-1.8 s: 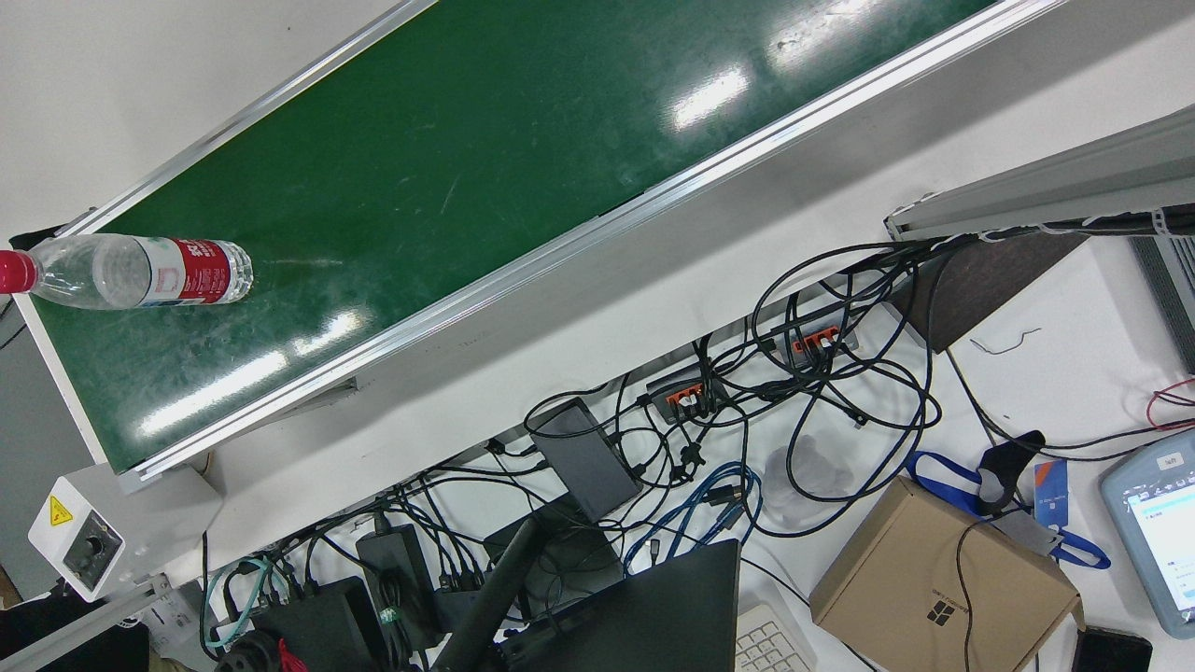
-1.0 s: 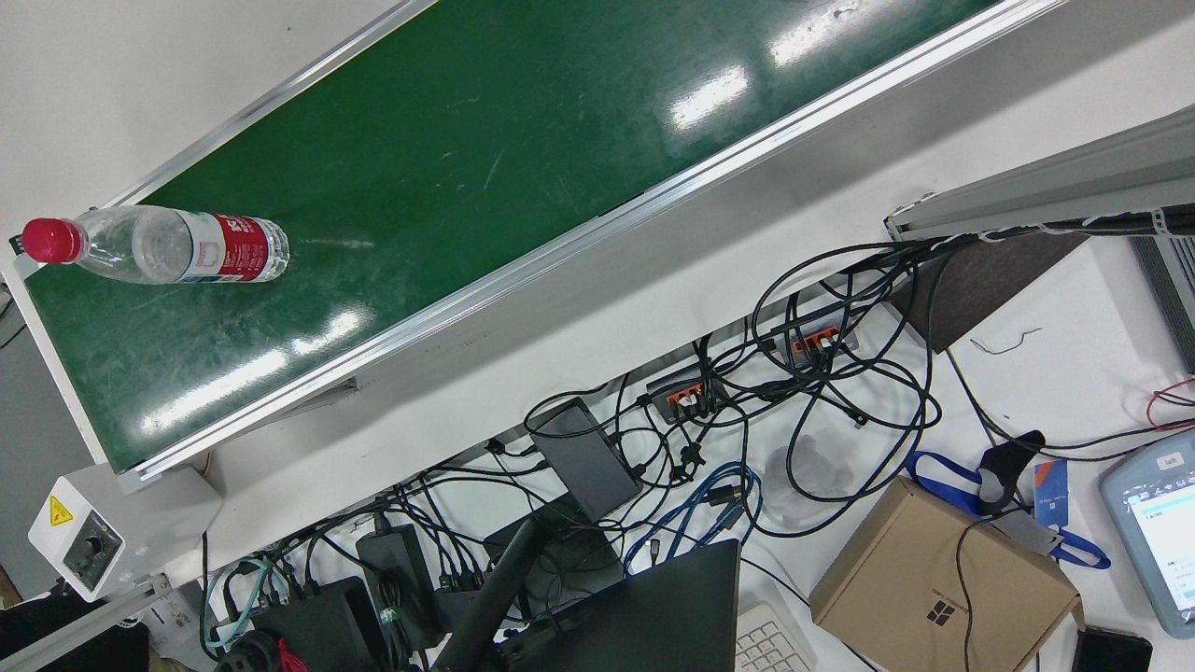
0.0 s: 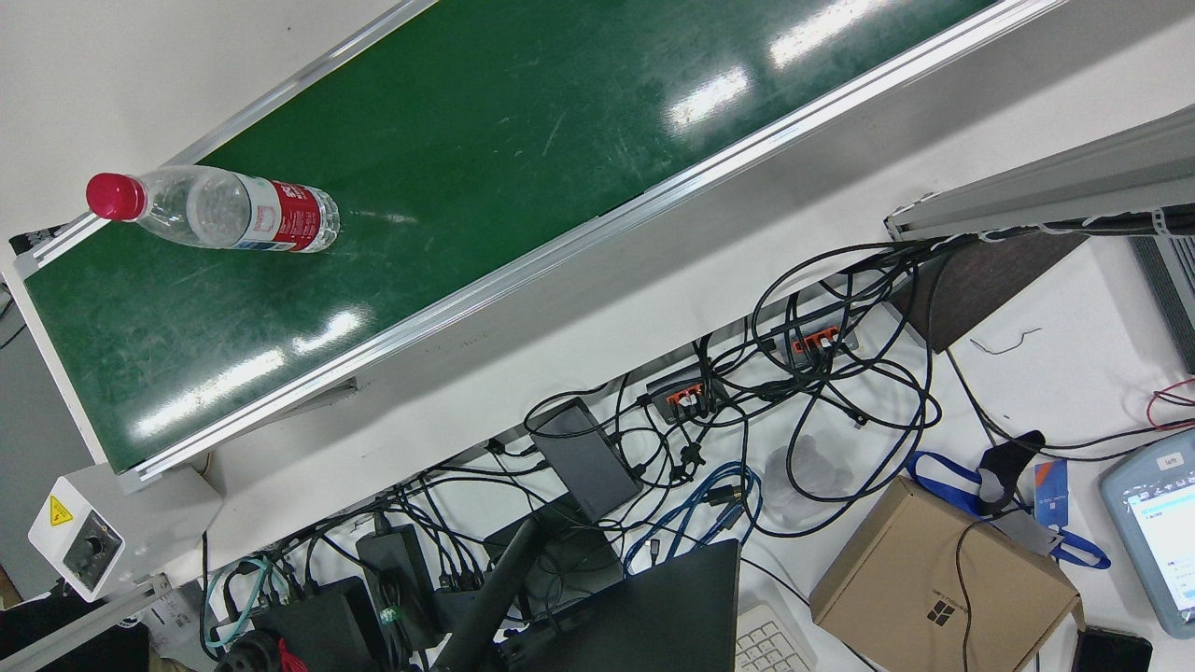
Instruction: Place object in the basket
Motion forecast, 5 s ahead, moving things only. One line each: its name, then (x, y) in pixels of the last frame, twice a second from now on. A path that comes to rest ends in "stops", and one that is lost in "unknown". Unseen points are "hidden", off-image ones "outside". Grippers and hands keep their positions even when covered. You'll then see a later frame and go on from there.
clear water bottle with red cap and label: (222, 209) (253, 190) (283, 170) (316, 150) (351, 128) (386, 106) (425, 84) (463, 62) (502, 40) (542, 18) (582, 2)

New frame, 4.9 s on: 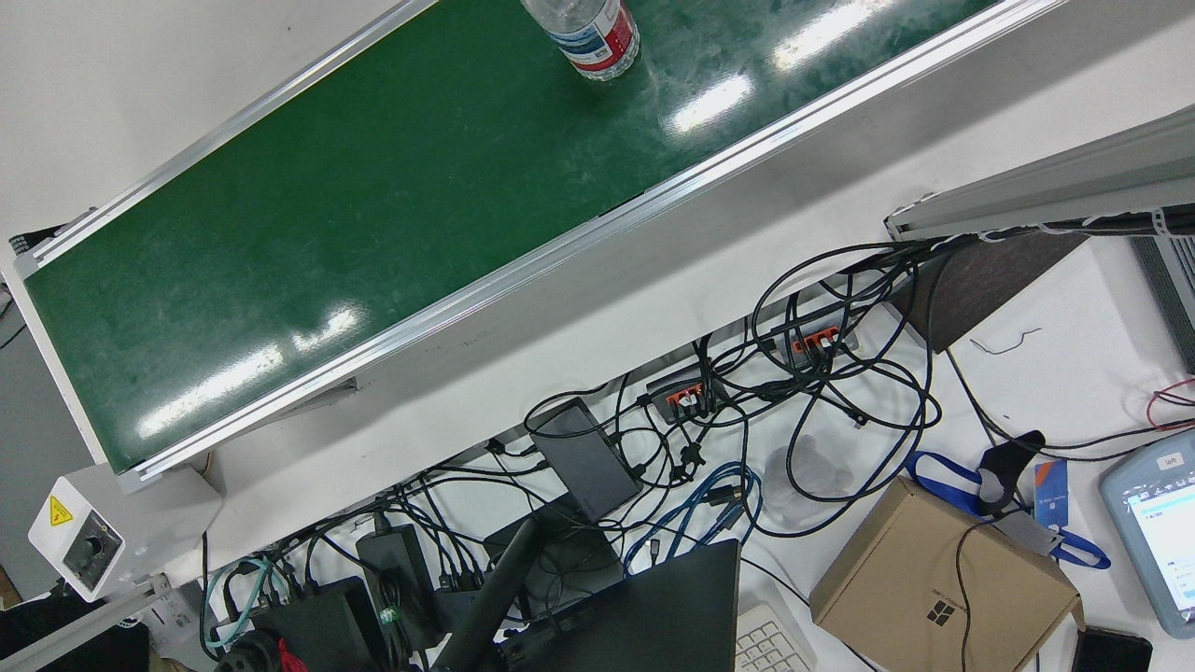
clear water bottle with red cap and label: (571, 2) (614, 1) (635, 0) hidden hidden hidden hidden hidden hidden hidden hidden

